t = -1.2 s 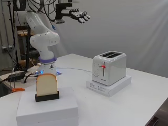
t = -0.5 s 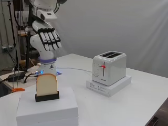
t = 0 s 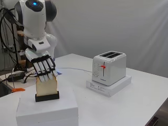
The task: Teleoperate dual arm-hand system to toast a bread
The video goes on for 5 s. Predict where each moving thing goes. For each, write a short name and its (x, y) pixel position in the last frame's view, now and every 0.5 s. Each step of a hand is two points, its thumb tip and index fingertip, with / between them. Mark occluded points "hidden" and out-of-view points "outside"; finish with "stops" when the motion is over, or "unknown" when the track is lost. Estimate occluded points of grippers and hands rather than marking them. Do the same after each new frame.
slice of bread: (47, 86) (68, 73) (89, 60) (110, 46) (115, 45) (112, 47) (113, 53) (114, 56) stops
five-fingered robot hand: (50, 77)/(56, 76) (68, 66)/(76, 66) (85, 56)/(95, 55) (103, 45)/(115, 45) (110, 44)/(120, 44) (108, 46)/(117, 47) (109, 49)/(120, 52) (107, 53)/(119, 56) (99, 66)/(108, 67) (100, 67)/(108, 68) (100, 68)/(109, 70)

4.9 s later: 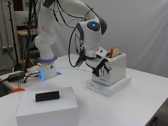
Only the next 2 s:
five-fingered robot hand: (100, 67)/(109, 69) (100, 71)/(111, 76) (100, 71)/(112, 76) (100, 71)/(113, 75) (101, 71)/(113, 74)

